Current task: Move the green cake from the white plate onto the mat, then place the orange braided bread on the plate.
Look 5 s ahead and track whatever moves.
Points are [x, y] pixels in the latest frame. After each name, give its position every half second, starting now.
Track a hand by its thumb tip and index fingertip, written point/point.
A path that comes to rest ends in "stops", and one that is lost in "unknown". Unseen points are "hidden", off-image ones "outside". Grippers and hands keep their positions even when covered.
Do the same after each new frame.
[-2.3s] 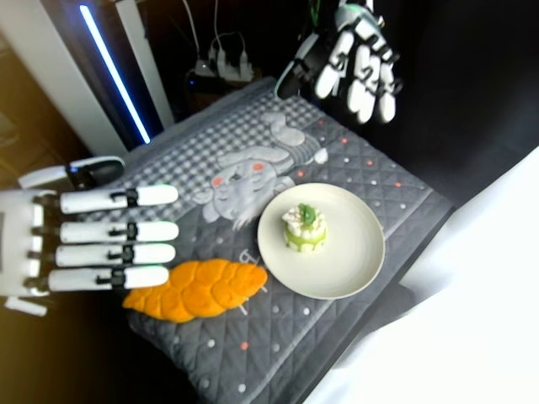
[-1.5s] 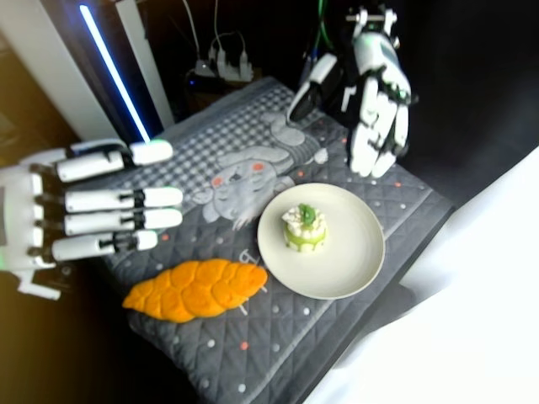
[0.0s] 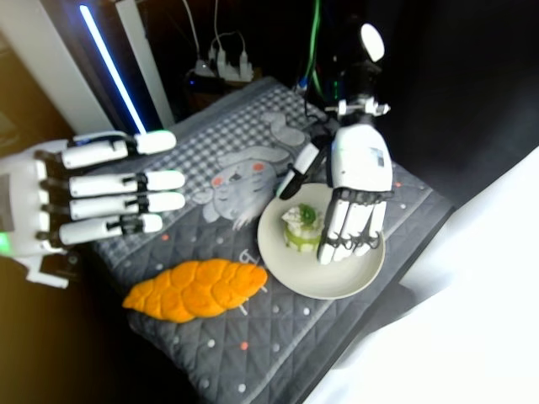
green cake: [304, 228] [303, 204] [303, 180] [280, 147] [251, 130] [251, 142] [252, 151] [252, 156] stops
left robot hand: [131, 140]/[174, 140] [131, 140]/[175, 143] [131, 140]/[177, 147] [131, 137]/[177, 141] [129, 133]/[173, 134] [130, 138]/[177, 145] [129, 137]/[179, 150] [126, 147]/[176, 156] [176, 154]/[236, 155] [196, 168]/[275, 182] [174, 190]/[267, 225]
right robot hand: [281, 196]/[323, 261] [287, 176]/[317, 234] [293, 157]/[311, 208] [275, 127]/[283, 172] [251, 111]/[250, 153] [252, 123]/[250, 165] [247, 119]/[252, 171] [249, 107]/[256, 154] [265, 77]/[296, 111] [281, 54]/[342, 80] [291, 44]/[371, 62]

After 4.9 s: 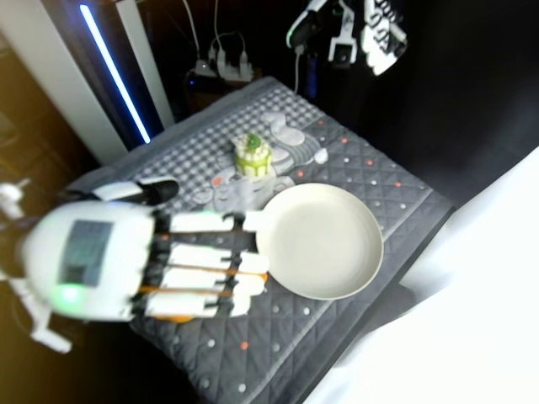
orange braided bread: [195, 290] [195, 290] [195, 290] [195, 290] [195, 290] [195, 288] [191, 270] [188, 241] [217, 235] [247, 230] [289, 224]
left robot hand: [176, 188]/[271, 221] [166, 200]/[252, 242] [157, 212]/[233, 264] [156, 223]/[226, 281] [170, 235]/[239, 290] [181, 247]/[247, 301] [178, 246]/[237, 290] [179, 228]/[234, 252] [210, 220]/[265, 247] [240, 213]/[296, 242] [286, 208]/[340, 236]
right robot hand: [291, 45]/[371, 64] [293, 41]/[373, 56] [295, 37]/[376, 48] [296, 35]/[378, 43] [296, 35]/[379, 43] [296, 35]/[379, 44] [296, 35]/[378, 47] [297, 40]/[376, 51] [294, 45]/[371, 59] [291, 49]/[367, 68] [287, 53]/[362, 77]

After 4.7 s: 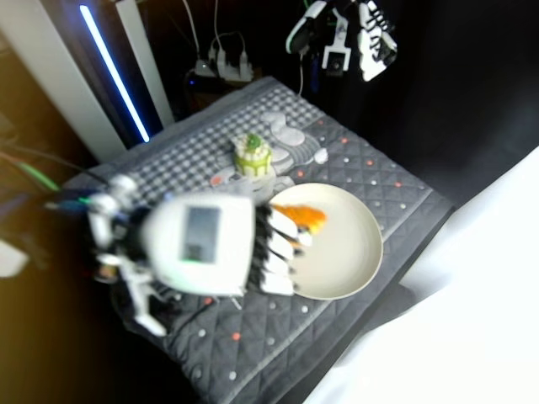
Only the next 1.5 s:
orange braided bread: [259, 227] [309, 221] [328, 207] [318, 219]
left robot hand: [253, 210]/[309, 240] [307, 206]/[360, 234] [324, 193]/[384, 216] [307, 135]/[369, 129]
right robot hand: [290, 50]/[365, 72] [286, 55]/[360, 80] [286, 54]/[356, 82] [291, 47]/[355, 75]

